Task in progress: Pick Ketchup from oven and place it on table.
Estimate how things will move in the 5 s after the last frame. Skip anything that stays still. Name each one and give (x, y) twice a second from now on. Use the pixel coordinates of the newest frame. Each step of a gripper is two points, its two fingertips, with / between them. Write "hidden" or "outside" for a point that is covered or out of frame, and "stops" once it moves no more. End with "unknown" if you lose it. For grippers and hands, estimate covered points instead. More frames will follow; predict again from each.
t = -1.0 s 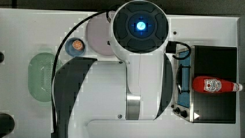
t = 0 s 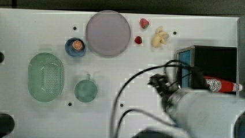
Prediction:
red ketchup bottle: (216, 85) (216, 85) (216, 85) (216, 85) (218, 83) (210, 81) (179, 64) (148, 76) (139, 82) (139, 80) (136, 77)
gripper: (169, 109)/(156, 85) (206, 102)/(201, 78) (224, 92)/(223, 70) (210, 93)/(208, 73) (215, 90)/(214, 76) (210, 89)/(208, 76) (165, 71)/(159, 55) (128, 86)/(123, 74) (131, 86)/(129, 77) (133, 87)/(130, 78) (132, 82)/(127, 65)

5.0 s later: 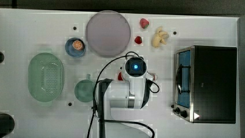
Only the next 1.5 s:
gripper: (132, 85)/(127, 68) (137, 71)/(131, 49) (143, 78)/(136, 50) (141, 77)/(133, 49)

